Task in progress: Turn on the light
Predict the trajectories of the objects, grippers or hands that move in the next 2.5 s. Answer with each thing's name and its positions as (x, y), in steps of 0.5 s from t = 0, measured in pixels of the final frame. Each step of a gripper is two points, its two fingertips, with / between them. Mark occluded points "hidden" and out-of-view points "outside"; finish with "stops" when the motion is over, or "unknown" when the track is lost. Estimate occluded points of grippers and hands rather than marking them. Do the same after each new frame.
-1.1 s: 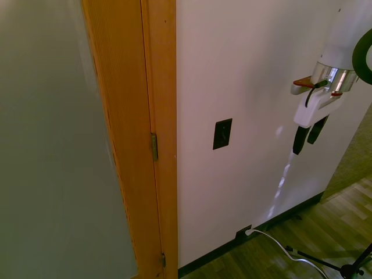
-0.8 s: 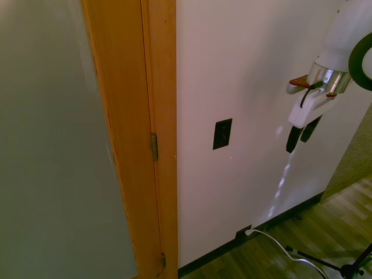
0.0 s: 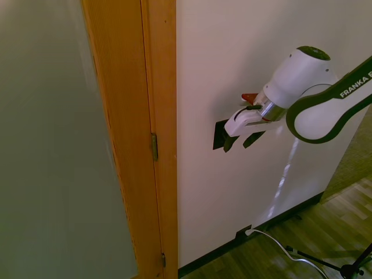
robot gripper: (226, 152)/(245, 147) (220, 144)/(242, 142) (219, 140)/(238, 139) (216, 139)/(228, 138) (217, 141)/(225, 141) (221, 127)/(227, 128)

